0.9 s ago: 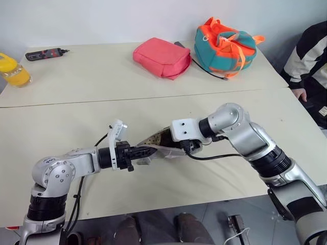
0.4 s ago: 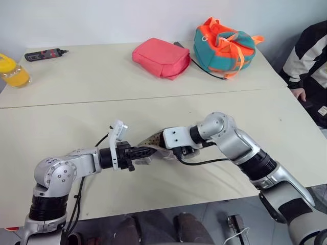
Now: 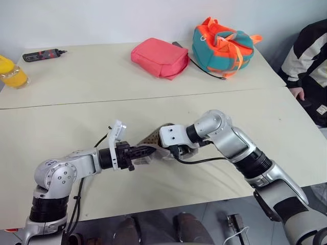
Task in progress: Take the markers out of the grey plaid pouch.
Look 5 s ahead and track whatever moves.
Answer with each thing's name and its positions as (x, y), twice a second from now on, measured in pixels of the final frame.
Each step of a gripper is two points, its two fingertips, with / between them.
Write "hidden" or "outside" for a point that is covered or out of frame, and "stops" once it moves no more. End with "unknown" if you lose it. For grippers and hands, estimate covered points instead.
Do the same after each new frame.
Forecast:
grey plaid pouch: (166, 144) (166, 144) (165, 144) (165, 143) (165, 136) (166, 132) (163, 120) (126, 106) (107, 105) (110, 111) (110, 113)
black marker with red cap: hidden hidden hidden (170, 140) (173, 133) (168, 128) (151, 110) (166, 117) (183, 133) (183, 136) (183, 136)
left gripper: (155, 149)/(156, 150) (155, 148)/(156, 149) (156, 150)/(156, 152) (153, 149)/(154, 150) (152, 140)/(152, 141) (150, 135)/(151, 137) (146, 125)/(147, 127) (108, 118)/(109, 119) (86, 116)/(96, 124) (81, 121)/(99, 132) (71, 128)/(90, 136)
right gripper: (155, 142)/(157, 153) (155, 141)/(158, 153) (152, 144)/(155, 153) (156, 141)/(156, 145) (160, 132)/(160, 135) (157, 124)/(156, 130) (147, 106)/(145, 116) (165, 114)/(164, 122) (180, 122)/(178, 137) (178, 130)/(175, 151) (177, 138)/(171, 162)

